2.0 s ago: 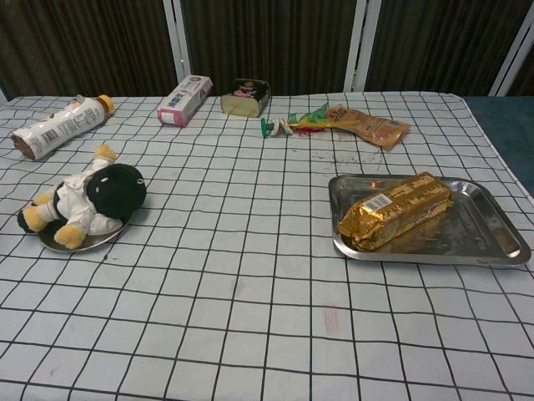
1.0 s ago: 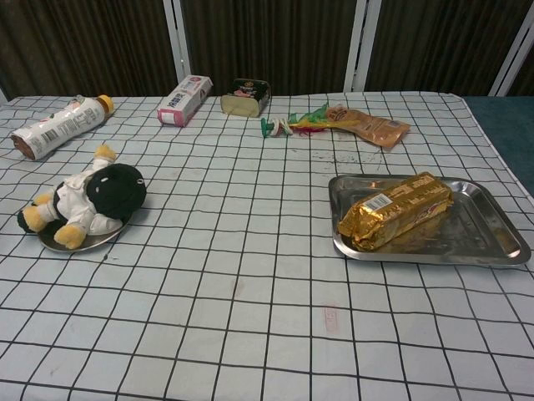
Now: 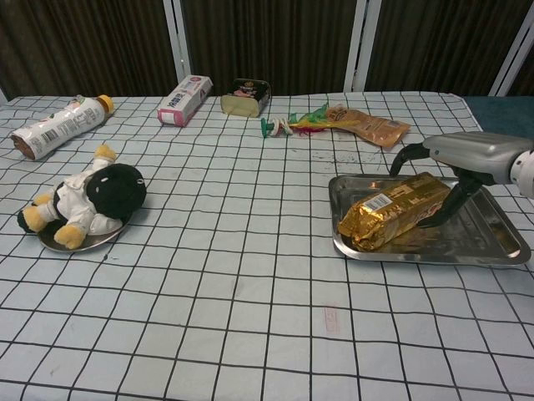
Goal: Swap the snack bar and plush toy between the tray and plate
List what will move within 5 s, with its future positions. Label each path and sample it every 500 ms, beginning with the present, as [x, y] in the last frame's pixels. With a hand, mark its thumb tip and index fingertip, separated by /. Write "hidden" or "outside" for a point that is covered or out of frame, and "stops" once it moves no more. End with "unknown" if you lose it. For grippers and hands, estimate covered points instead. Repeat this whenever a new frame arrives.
gold-wrapped snack bar: [395, 211] [406, 194] [330, 164] [276, 173] [242, 190] stops
black and white plush toy: [88, 200] [88, 200] [88, 200] [88, 200] [88, 200] [88, 200] [88, 200] [88, 200] [88, 197] [87, 192] [77, 176]
round metal plate: [84, 221] [84, 221] [84, 221] [84, 221] [84, 221] [84, 221] [84, 221] [84, 221] [84, 221] [84, 215] [74, 231]
left robot hand: outside outside outside outside outside outside [0, 205]/[9, 125] [56, 215]/[89, 143] [98, 227]/[119, 167] [90, 227]/[117, 174] [102, 194]/[116, 147]
right robot hand: [419, 224]/[392, 175] [402, 205]/[402, 170] [325, 177]/[328, 139] [271, 185]/[269, 147] [256, 203]/[243, 153] [341, 187]/[319, 100] outside outside outside outside outside

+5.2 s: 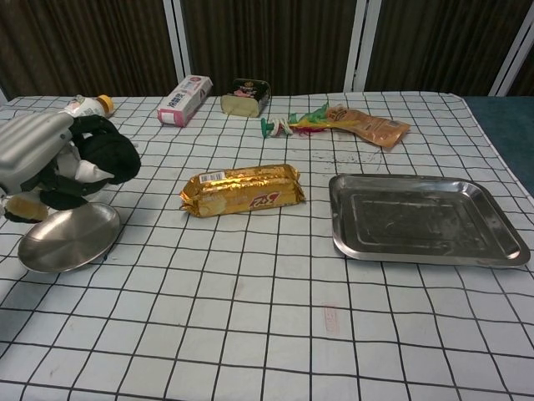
gold-wrapped snack bar: [242, 190] [242, 190] [242, 190] [242, 190] [242, 190] [242, 190] [242, 190] [242, 186] [244, 192] [242, 200] [183, 180]
black and white plush toy: [73, 170] [146, 188] [201, 211] [212, 227] [234, 269] [239, 266] [239, 266] [240, 260] [239, 267] stops
left robot hand: [107, 180]/[115, 136] [178, 202]/[193, 149] [235, 228]/[257, 168] [223, 226]/[251, 159] [182, 221]/[219, 150] [223, 194]/[252, 129] [253, 213]/[282, 150] [262, 221]/[285, 165] [259, 209]/[282, 149] [258, 203]/[270, 170] [200, 181]/[214, 148]

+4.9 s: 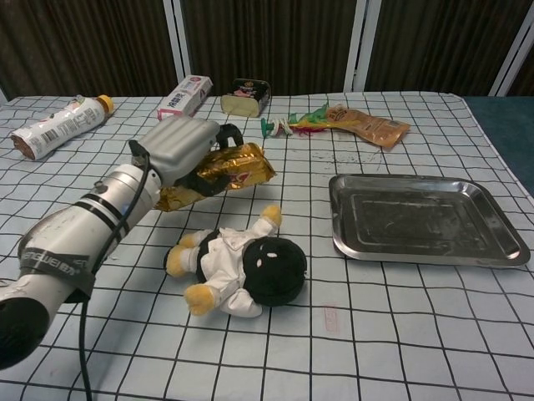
gold-wrapped snack bar: [212, 177] [68, 190] [63, 207] [71, 213] stops
black and white plush toy: [239, 267] [239, 267] [239, 267] [239, 267] [239, 267] [239, 267] [239, 267] [237, 269] [252, 247] [348, 197] [435, 184]
left robot hand: [228, 179]/[240, 146] [90, 190]/[108, 154] [83, 206]/[103, 171] [47, 205]/[76, 148] outside outside outside outside outside outside outside
right robot hand: outside outside outside outside outside [444, 267]/[367, 150] [344, 293]/[274, 195] [270, 312]/[216, 229] [266, 274]/[239, 209] [358, 222]/[339, 158] [448, 214]/[429, 132]

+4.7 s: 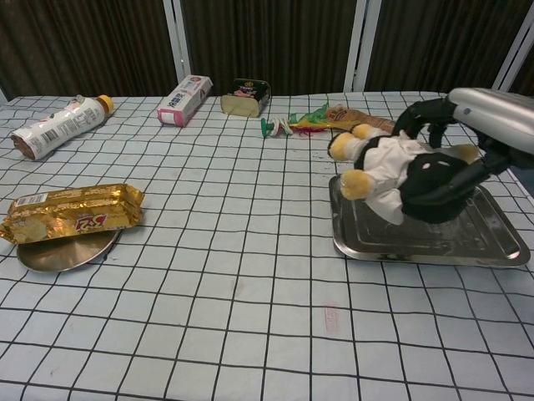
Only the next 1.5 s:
black and white plush toy: [402, 174] [458, 190] [469, 211] [462, 220]
right robot hand: [412, 201]/[395, 135] [472, 223]/[452, 131] [519, 210]/[486, 117] outside

